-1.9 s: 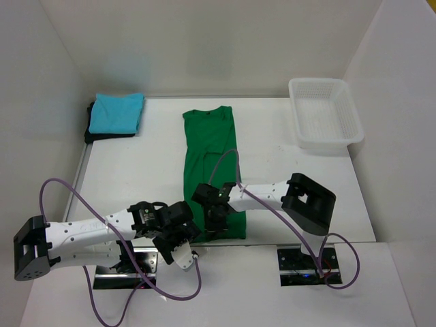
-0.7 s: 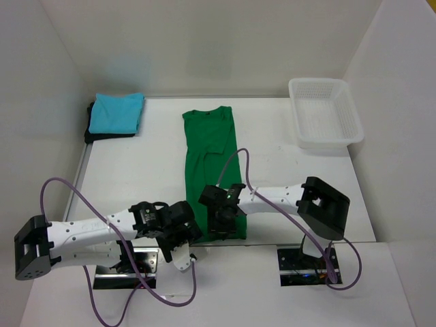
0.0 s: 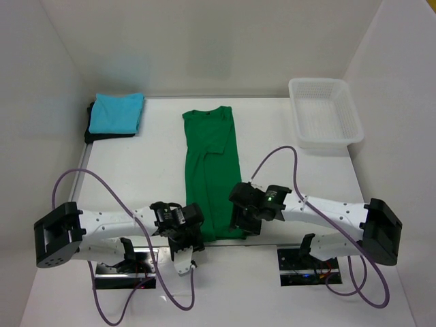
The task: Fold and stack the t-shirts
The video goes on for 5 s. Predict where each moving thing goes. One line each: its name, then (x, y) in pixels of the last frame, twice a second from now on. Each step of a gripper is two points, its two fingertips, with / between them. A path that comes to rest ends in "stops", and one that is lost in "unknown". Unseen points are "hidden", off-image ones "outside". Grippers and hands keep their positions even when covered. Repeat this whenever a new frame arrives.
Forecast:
green t-shirt: (213, 174) (213, 174) (213, 174) (213, 174) (213, 173) (213, 163) (213, 155) (213, 152) stops
robot's left gripper: (200, 238)/(185, 244) (202, 240)/(194, 243) (200, 241)/(200, 241) (199, 241)/(199, 241) (199, 241)/(199, 241) (200, 201)/(200, 201) (198, 173)/(198, 173) (194, 158)/(194, 158) (194, 156)/(195, 157) (186, 141)/(189, 151) (173, 135)/(178, 146)
robot's right gripper: (230, 230)/(242, 234) (237, 228)/(250, 232) (238, 230)/(247, 232) (239, 235)/(245, 237) (240, 235)/(240, 235) (233, 200)/(233, 200) (232, 165)/(232, 165) (230, 160)/(230, 160) (231, 154)/(234, 154) (236, 145)/(240, 146) (227, 154)/(227, 154)

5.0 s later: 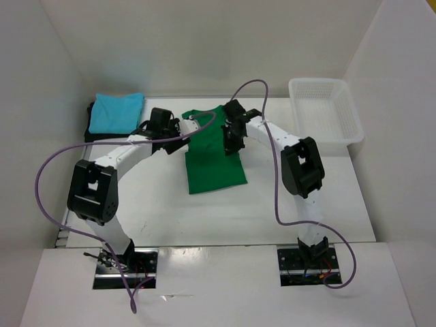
green t-shirt: (214, 150) (216, 147) (217, 147) (217, 147) (217, 147) (217, 147) (217, 147) (217, 148) (217, 155) (218, 172) (219, 180)
robot's left gripper: (173, 136)/(178, 147) (194, 170)/(193, 187) (203, 185)/(198, 200) (204, 186)/(199, 198) (204, 188)/(202, 192) (203, 190)/(203, 190) (201, 188)/(197, 202) (200, 188)/(200, 188) (193, 196)/(193, 196) (189, 196)/(189, 196) (198, 163)/(198, 163)
robot's right gripper: (227, 154)/(227, 154) (234, 147)/(236, 148) (242, 158)/(250, 159) (248, 173)/(260, 176) (247, 177)/(254, 179) (249, 179)/(249, 179) (248, 183)/(248, 183) (247, 183)/(247, 183) (241, 191)/(241, 191) (237, 212)/(237, 212) (250, 183)/(250, 183)

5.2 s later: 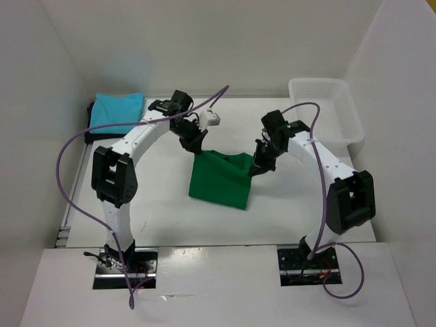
green t-shirt: (221, 179) (223, 171) (227, 162) (220, 157) (220, 157) (220, 157) (221, 158) (224, 157) (198, 140) (168, 117) (138, 107)
robot's left gripper: (201, 154)/(201, 154) (204, 146)/(204, 146) (205, 143)/(205, 143) (197, 140)/(199, 142) (173, 115)/(182, 120) (184, 142)/(198, 149) (190, 160)/(203, 162) (206, 164)/(211, 163) (196, 154)/(196, 154) (149, 111)/(149, 111) (118, 93)/(118, 93)
robot's right gripper: (249, 175)/(249, 175) (253, 165)/(253, 165) (252, 143)/(256, 145) (247, 133)/(247, 133) (239, 140)/(239, 140) (238, 128)/(240, 129) (248, 123)/(253, 124) (261, 110)/(266, 111) (269, 109)/(275, 111) stops

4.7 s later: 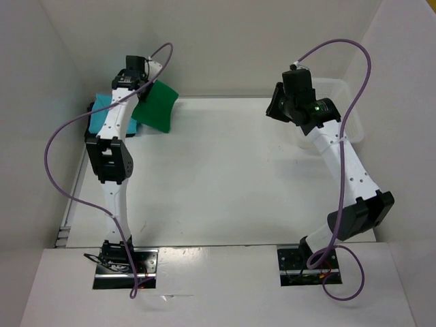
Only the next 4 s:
green t-shirt: (155, 106) (128, 108) (114, 109) stops
robot's left gripper: (139, 97)/(139, 97) (107, 100)/(107, 100) (89, 107)/(99, 111) (69, 101)/(86, 108) (66, 96)/(83, 104) (93, 54)/(118, 67) (180, 136)/(191, 154) (195, 188)/(200, 209) (198, 185)/(203, 206)
robot's right gripper: (268, 110)/(273, 112) (267, 111)/(273, 112) (261, 109)/(267, 110) (256, 106)/(263, 108) (257, 101)/(264, 102) (251, 105)/(276, 109) (262, 126)/(287, 130) (258, 141)/(282, 144) (258, 143)/(281, 146)

